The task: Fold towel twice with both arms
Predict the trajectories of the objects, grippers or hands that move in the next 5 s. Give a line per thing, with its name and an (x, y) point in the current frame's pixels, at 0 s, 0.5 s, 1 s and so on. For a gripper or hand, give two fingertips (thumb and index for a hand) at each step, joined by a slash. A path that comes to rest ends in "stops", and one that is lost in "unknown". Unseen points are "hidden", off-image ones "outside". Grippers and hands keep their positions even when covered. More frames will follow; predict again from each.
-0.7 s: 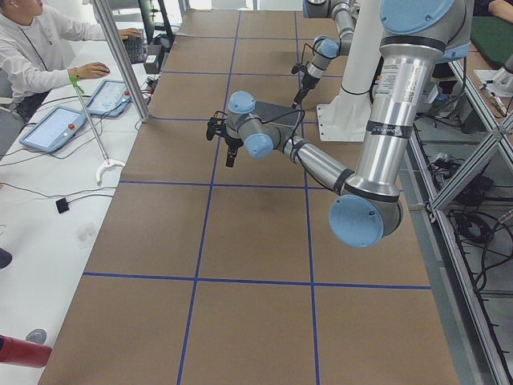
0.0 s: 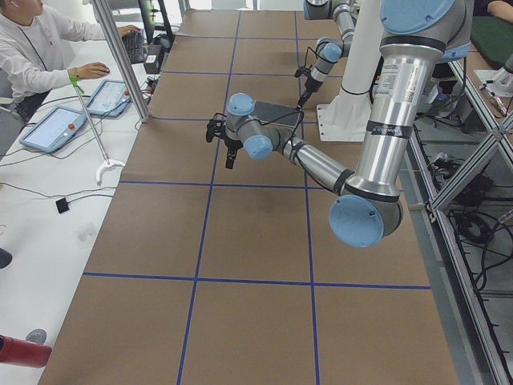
grey and pink towel: (265, 117) (265, 117) (265, 117) (265, 117) (264, 117) (263, 116) (260, 115) (257, 114) (253, 113) (251, 113) (249, 113)
robot's right gripper: (297, 111)/(301, 107) (300, 112)/(303, 108) (300, 112)/(303, 109) (301, 112)/(303, 110) (301, 111)/(302, 110) (296, 108)/(296, 108) (284, 104)/(284, 104) (272, 99)/(272, 99) (262, 95)/(262, 95) (255, 96)/(255, 96) (248, 100)/(248, 100)

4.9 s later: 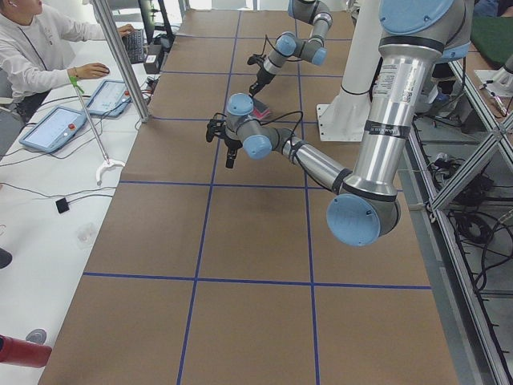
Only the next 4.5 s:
hand on the left: (100, 69)/(110, 70) (100, 69)/(110, 70) (100, 69)/(110, 70) (100, 69)/(110, 70) (100, 69)/(110, 70) (100, 69)/(110, 70) (100, 69)/(109, 69) (96, 67)/(104, 67) (74, 59)/(78, 60) (68, 74)/(75, 69)
robot's left gripper: (229, 167)/(234, 149) (229, 168)/(234, 150) (229, 168)/(233, 150) (229, 168)/(233, 151) (228, 169)/(232, 151) (210, 180)/(217, 162) (182, 213)/(196, 194) (193, 271)/(201, 243) (211, 280)/(216, 251) (215, 279)/(220, 250)
robot's right gripper: (250, 99)/(250, 99) (241, 105)/(241, 105) (236, 111)/(236, 111) (230, 113)/(235, 110) (221, 103)/(229, 96) (218, 64)/(220, 54) (226, 25)/(224, 17) (238, 14)/(237, 8) stops

